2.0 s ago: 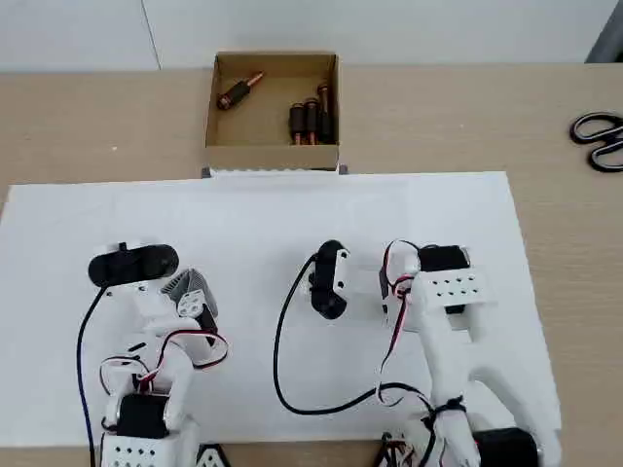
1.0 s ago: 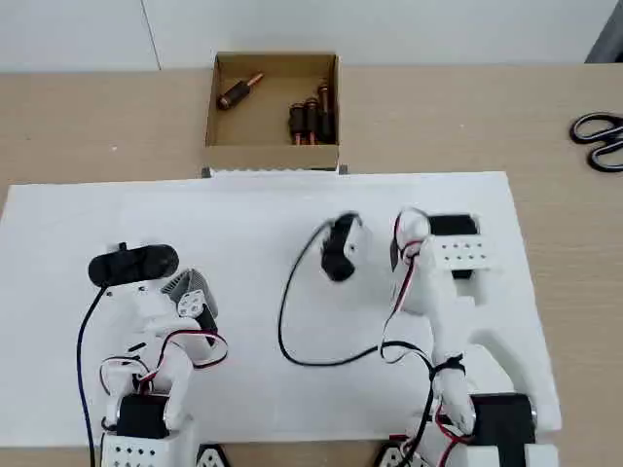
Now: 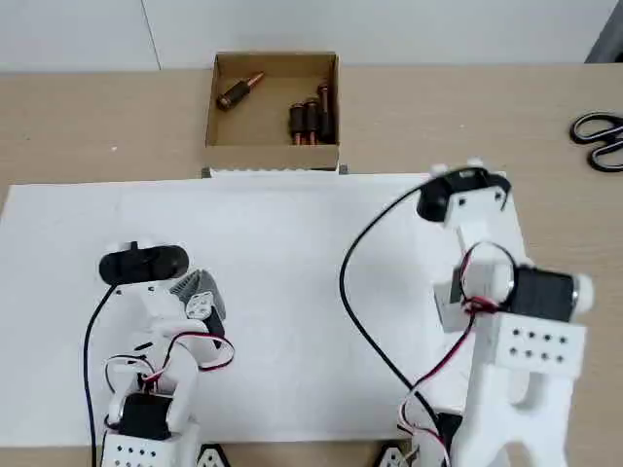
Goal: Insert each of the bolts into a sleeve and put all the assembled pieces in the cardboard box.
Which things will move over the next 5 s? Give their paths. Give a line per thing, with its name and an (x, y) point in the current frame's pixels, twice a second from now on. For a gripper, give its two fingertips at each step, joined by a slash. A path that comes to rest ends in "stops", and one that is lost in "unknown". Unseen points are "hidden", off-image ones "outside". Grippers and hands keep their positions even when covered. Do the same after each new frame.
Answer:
left gripper: (199, 270)/(204, 270) (202, 264)/(208, 265) (187, 263)/(193, 264) (147, 266)/(155, 267) (122, 250)/(130, 252) (111, 222)/(119, 224) (124, 247)/(136, 254) (138, 272)/(153, 285) (150, 298)/(169, 315) (161, 324)/(181, 342) (168, 347)/(192, 367)
right gripper: (456, 293)/(477, 285) (466, 307)/(489, 302) (468, 312)/(492, 309) (465, 314)/(489, 311) (468, 317)/(491, 315) (473, 320)/(496, 320) (472, 322)/(495, 322) (471, 324)/(494, 324) (469, 326)/(492, 326) (466, 330)/(490, 330) (464, 333)/(488, 333)

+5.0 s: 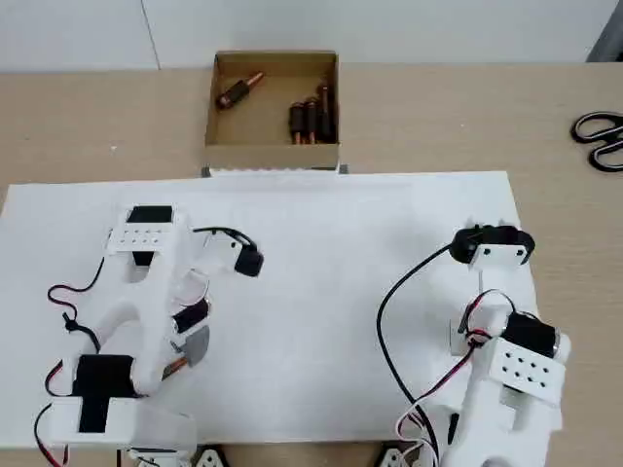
copper-coloured bolt: (167, 372) (167, 372) (170, 366) (187, 303) (212, 252) (228, 243) (237, 238) (237, 238) (230, 228) (218, 210) (206, 193)
left gripper: (168, 347)/(192, 367) (172, 348)/(192, 376) (175, 347)/(187, 359) (185, 292)/(198, 298) (196, 257)/(211, 260) (183, 240)/(202, 249) (195, 238)/(213, 252) (211, 240)/(227, 255) (214, 232)/(229, 244) (207, 218)/(222, 224) (201, 204)/(215, 203)
right gripper: (464, 333)/(488, 333) (464, 333)/(488, 333) (464, 333)/(488, 333) (463, 330)/(487, 330) (458, 327)/(482, 325) (453, 326)/(477, 323) stops

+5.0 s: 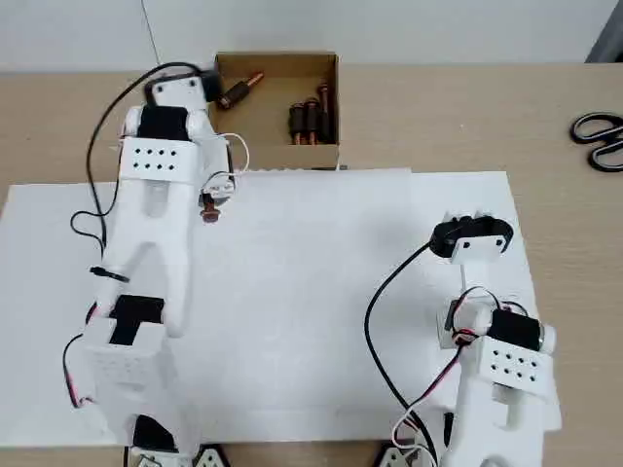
copper-coloured bolt: (206, 193) (195, 209) (183, 225) (184, 236) (186, 240) (186, 240) (186, 240) (186, 240) (186, 240) (186, 240) (188, 223)
left gripper: (201, 204)/(215, 203) (199, 218)/(208, 212) (198, 232)/(200, 220) (178, 240)/(204, 215) (170, 240)/(203, 225) (173, 235)/(196, 249) (178, 232)/(191, 268) (190, 233)/(198, 265) (200, 235)/(203, 267) (202, 234)/(204, 255) (202, 212)/(206, 224)

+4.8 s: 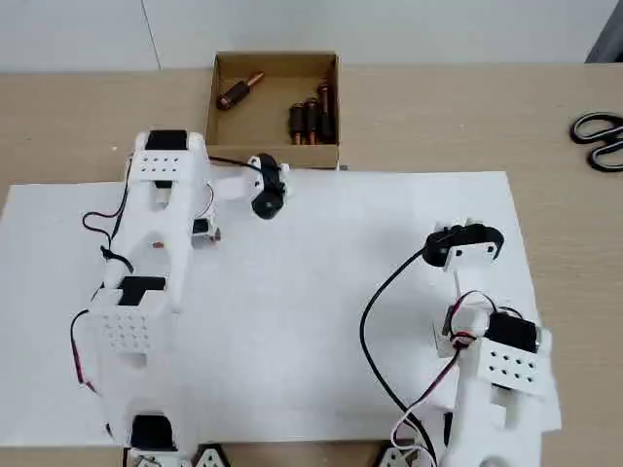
copper-coloured bolt: (187, 239) (190, 197) (179, 202) (189, 231) (197, 247) (224, 256) (258, 274) (265, 280) (271, 286) (290, 306) (293, 317)
left gripper: (202, 232)/(204, 244) (201, 184)/(209, 194) (182, 172)/(196, 176) (178, 204)/(197, 205) (176, 230)/(194, 224) (201, 242)/(218, 234) (238, 258)/(254, 249) (246, 263)/(262, 255) (252, 269)/(268, 261) (273, 287)/(290, 282) (273, 298)/(291, 298)
right gripper: (447, 331)/(470, 327) (461, 310)/(484, 307) (469, 282)/(494, 280) (398, 280)/(421, 272) (342, 297)/(361, 284) (307, 315)/(323, 299) (295, 323)/(311, 306) stops

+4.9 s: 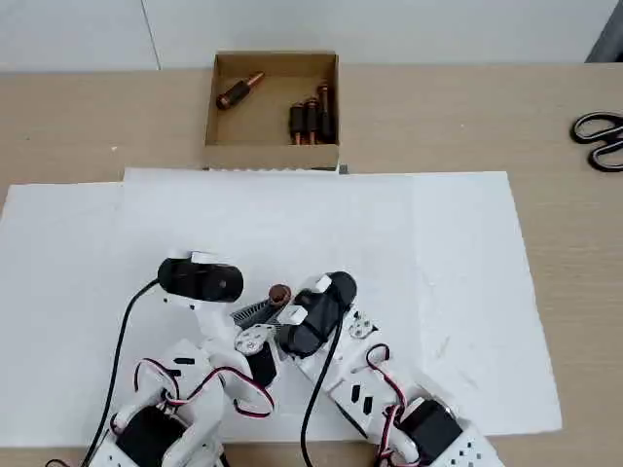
copper-coloured bolt: (292, 317) (299, 318) (335, 292) (379, 259) (350, 178) (322, 97) hidden hidden hidden (307, 93) (307, 93)
black sleeve: hidden hidden hidden (376, 252) (349, 174) (322, 95) (299, 104) (276, 113) (255, 118) (238, 107) (238, 107)
left gripper: (275, 301)/(291, 297) (262, 289)/(289, 304) (220, 274)/(241, 290) (171, 259)/(181, 270) stops
right gripper: (294, 321)/(311, 305) (296, 319)/(312, 303) (325, 288)/(345, 275) (361, 248)/(386, 240) (335, 174)/(359, 166) (310, 99)/(333, 91) (292, 96)/(322, 87) (275, 94)/(311, 82) (264, 85)/(305, 72) (278, 53)/(318, 41) (316, 78)/(357, 67)

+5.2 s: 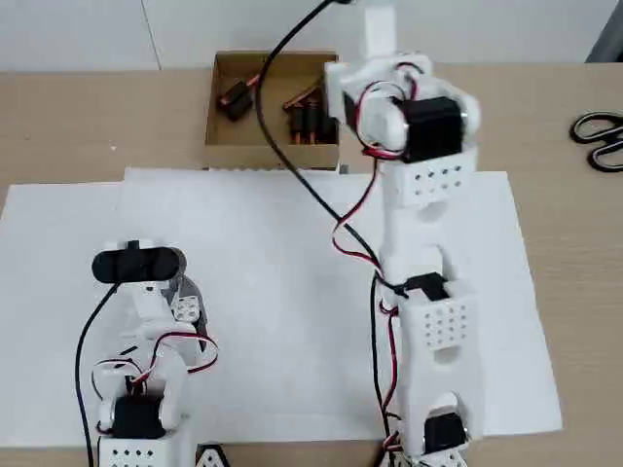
right gripper: (346, 70)/(388, 62) (433, 26)/(482, 30) (501, 121)/(548, 126) (466, 222)/(508, 224) (445, 255)/(483, 256) (432, 269)/(466, 269) (431, 271)/(464, 270) stops

